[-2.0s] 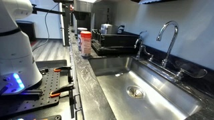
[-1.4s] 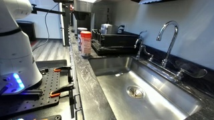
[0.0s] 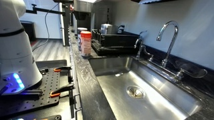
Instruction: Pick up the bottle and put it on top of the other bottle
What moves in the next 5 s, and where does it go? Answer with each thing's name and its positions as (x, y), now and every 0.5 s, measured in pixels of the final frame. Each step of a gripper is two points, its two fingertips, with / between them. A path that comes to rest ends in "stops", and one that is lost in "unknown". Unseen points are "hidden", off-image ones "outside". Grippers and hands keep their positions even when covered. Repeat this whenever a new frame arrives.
gripper: outside outside/(91, 1) (91, 3)/(78, 4) (83, 6)/(70, 4) (83, 6)/(70, 4) (78, 15)/(67, 12) (80, 24)/(70, 21) (82, 29)/(73, 27) (86, 33)/(78, 31) (88, 35)/(79, 34) (89, 37)/(80, 35)

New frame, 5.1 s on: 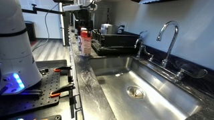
pink bottle with red cap: (86, 44) (86, 44) (87, 44) (87, 44) (86, 44) (85, 40) (82, 28) (82, 18) (82, 13) stops
gripper: (89, 37)/(80, 36) (91, 37)/(82, 36) (92, 36)/(83, 35) (92, 36)/(84, 35) (91, 37)/(84, 36) (91, 33)/(83, 33) (87, 21)/(78, 20) (87, 9)/(78, 10) (87, 2)/(77, 4) stops

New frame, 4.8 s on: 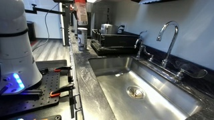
pink bottle with red cap: (82, 12) (82, 13) (83, 14) (81, 15) (80, 15) (79, 15) (80, 14) (81, 15) stops
gripper: (86, 2)/(76, 3) (86, 3)/(77, 4) (87, 5)/(78, 6) (85, 6)/(76, 7) (84, 8)/(75, 8) (83, 8)/(74, 8) (84, 7)/(75, 8) (85, 7)/(76, 8) stops

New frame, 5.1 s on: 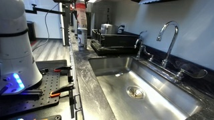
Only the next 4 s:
gripper: (86, 8)/(77, 8) (87, 7)/(76, 8) (87, 5)/(76, 6) (89, 1)/(78, 2) outside outside (86, 4)/(78, 6) (83, 15)/(78, 16) (83, 21)/(80, 22)

